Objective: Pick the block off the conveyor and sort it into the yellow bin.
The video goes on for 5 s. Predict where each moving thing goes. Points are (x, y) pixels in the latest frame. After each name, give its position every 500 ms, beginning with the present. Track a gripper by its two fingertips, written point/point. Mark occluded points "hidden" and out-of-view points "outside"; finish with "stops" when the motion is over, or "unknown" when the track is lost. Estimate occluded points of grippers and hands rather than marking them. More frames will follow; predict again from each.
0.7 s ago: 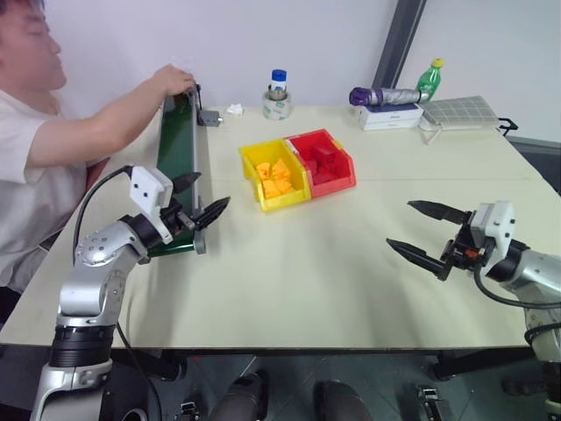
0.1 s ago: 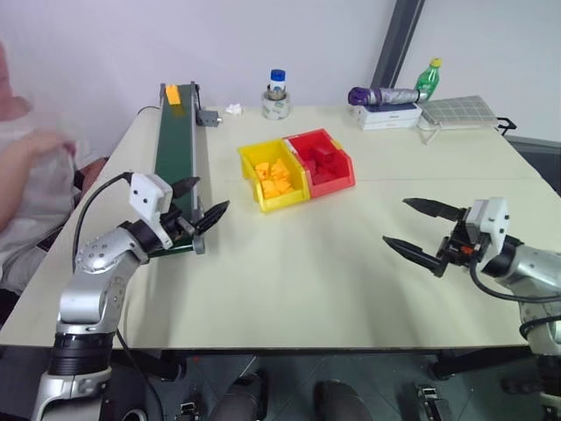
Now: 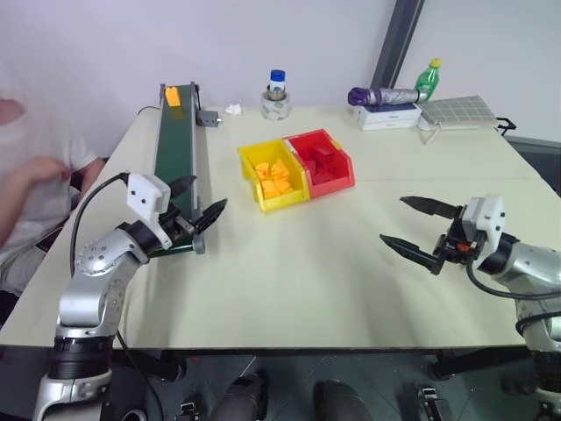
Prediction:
yellow-orange toy block: (173, 96) (172, 106) (172, 115) (172, 126) (171, 138) (170, 150) (168, 163) (188, 165) (259, 155) (267, 176) (265, 180)
left gripper: (196, 176)/(227, 198) (169, 187)/(206, 199) (142, 197)/(185, 200) (126, 199)/(172, 197) (125, 181)/(170, 179) (128, 165)/(170, 163) (145, 166)/(174, 164) (178, 164)/(197, 161) (246, 136)/(274, 135) (248, 142)/(283, 148) (233, 170)/(260, 189)
right gripper: (400, 198)/(380, 234) (393, 200)/(374, 236) (386, 202)/(368, 238) (382, 203)/(364, 238) (381, 203)/(363, 238) (380, 203)/(362, 239) (380, 204)/(362, 240) (380, 204)/(362, 239) (384, 204)/(364, 239) stops

